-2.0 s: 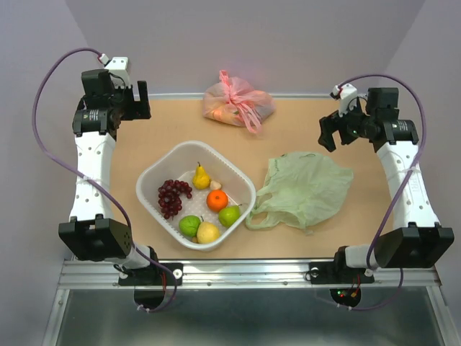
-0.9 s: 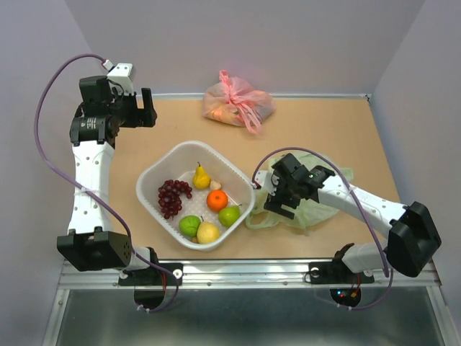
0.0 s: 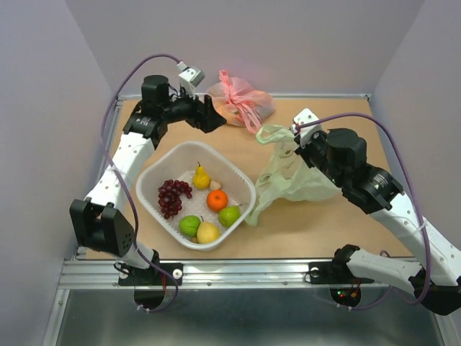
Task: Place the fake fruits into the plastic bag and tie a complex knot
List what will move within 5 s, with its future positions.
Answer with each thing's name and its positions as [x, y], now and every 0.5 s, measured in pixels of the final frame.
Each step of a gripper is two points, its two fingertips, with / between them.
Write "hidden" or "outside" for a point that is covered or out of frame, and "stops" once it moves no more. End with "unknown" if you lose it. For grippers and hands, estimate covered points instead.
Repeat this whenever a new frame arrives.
light green plastic bag: [298, 172] [298, 158] [301, 141] [304, 126] [292, 132] [275, 149] [273, 153] [271, 154] [270, 154] [270, 156] [273, 159]
robot's left gripper: [210, 109]/[226, 120] [249, 133]/[261, 136] [261, 140]/[272, 142] [268, 139]/[276, 139] [271, 133]/[271, 133] [258, 139]/[258, 139] [249, 147]/[249, 147] [251, 144]/[251, 144] [250, 141]/[251, 140] [199, 95]/[214, 101] [175, 151]/[191, 163]
robot's right gripper: [301, 137]/[301, 137] [307, 124]/[307, 124] [313, 106]/[313, 106] [317, 93]/[317, 93] [315, 111]/[315, 111] [299, 143]/[328, 137] [298, 122]/[321, 116] [290, 143]/[311, 135] [298, 151]/[298, 151] [292, 150]/[292, 150] [298, 151]/[298, 151]

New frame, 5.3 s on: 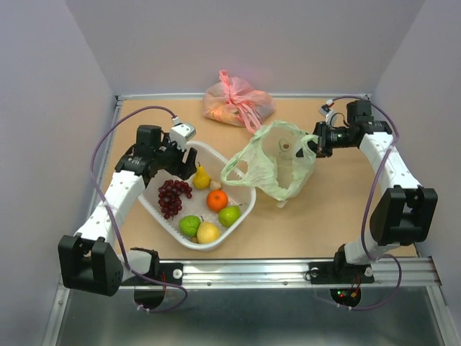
small bright yellow pear: [201, 178] [201, 178] [199, 176] [198, 178] [199, 181] [200, 181] [203, 172] [254, 161] [290, 160] [288, 165] [287, 164]
robot's left gripper: [182, 159]/[197, 170] [193, 166]/[207, 174] [204, 168]/[204, 168] [195, 154]/[208, 161] [193, 169]/[210, 180] [193, 179]/[210, 188] [196, 173]/[208, 179] [243, 120]/[252, 135] [280, 145]/[290, 165] [214, 133]/[228, 155] [211, 181]/[217, 202]

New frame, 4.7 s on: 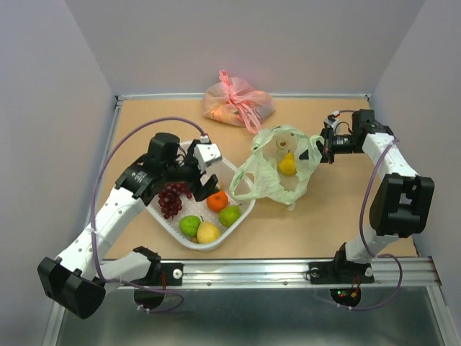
orange: [217, 200] [217, 200] [218, 200] [219, 200] [212, 178] [279, 146] [286, 158] [273, 165] stops
green pear: [229, 216] [229, 216] [229, 216] [229, 216] [229, 216] [229, 216] [229, 216] [229, 216] [229, 215] [230, 214] [245, 190]
robot's left gripper: [209, 166]/[219, 189] [215, 179]/[217, 202] [221, 189]/[217, 210] [221, 192]/[216, 212] [215, 166]/[213, 189] [274, 129]/[275, 155] [288, 143]/[293, 164] [273, 122]/[280, 146] [213, 180]/[217, 203] [230, 200]/[233, 222] [229, 202]/[231, 221]

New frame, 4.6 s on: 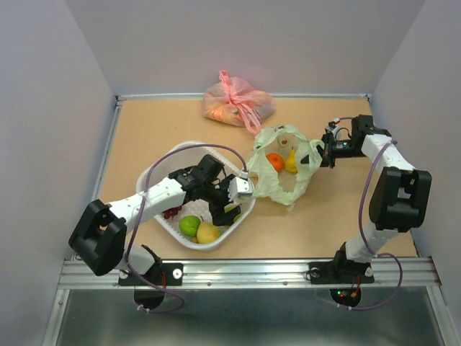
green pear: [230, 214] [247, 186] [263, 159] [278, 137] [287, 150] [288, 140] stops
round green fruit: [189, 226] [192, 224] [195, 222] [198, 221] [198, 221] [198, 221] [198, 221] [198, 221] [198, 221] [194, 213] [208, 178]
round pale yellow pear: [207, 232] [211, 230] [214, 228] stops
small round brown fruit: [195, 239] [199, 237] [202, 235] stops
robot's left gripper: [231, 202]/[233, 224] [228, 200]/[230, 219] [222, 157]/[227, 178] [285, 131]/[285, 156] [285, 145]/[289, 165] [281, 124]/[294, 143] [250, 114]/[259, 136] [206, 186]/[207, 209] [204, 200]/[203, 221] [202, 205]/[201, 222] [215, 173]/[215, 189]

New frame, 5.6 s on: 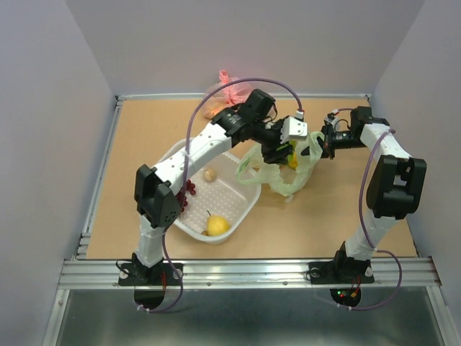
round green fruit: [283, 153] [282, 147] [265, 144] [263, 145] [263, 145] [263, 145] [263, 145] [263, 145] [263, 145] [263, 145] hidden
round pale yellow pear: [218, 226] [217, 226] [215, 226] [215, 226] [224, 220] [233, 210] [238, 201] [240, 200] [238, 205] [231, 181] [256, 162]
small round brown fruit: [205, 234] [203, 232] [197, 228] [197, 227] [200, 228] stops
robot's left gripper: [288, 145]/[288, 162] [284, 133]/[290, 155] [234, 136]/[236, 163] [224, 197]/[219, 219] [219, 211]/[213, 232] [220, 189]/[220, 198] [226, 180]/[222, 203] [249, 191]/[242, 213] [241, 196]/[236, 215] [227, 177]/[222, 198] [275, 138]/[272, 162]

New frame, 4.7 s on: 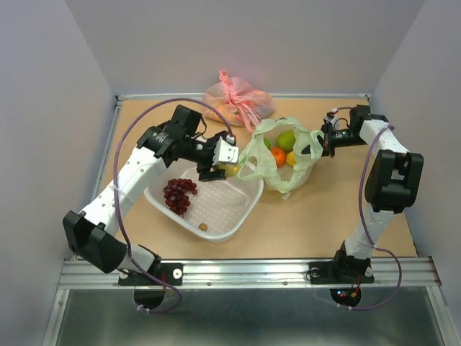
round pale yellow pear: [228, 168] [274, 159] [288, 142] [279, 136] [274, 138] stops
bunch of dark red grapes: [179, 196] hidden hidden [179, 196] [179, 196] [179, 196] [177, 195] [183, 192] [193, 191] [199, 193] [205, 194]
robot's left gripper: [231, 155]/[228, 179] [295, 142]/[294, 163] [286, 131]/[292, 149] [281, 119]/[292, 138] [221, 94]/[234, 119] [178, 166]/[189, 185] [181, 173]/[195, 189] [186, 180]/[195, 192] [216, 188]/[216, 188] [206, 166]/[217, 185] [197, 184]/[211, 199]

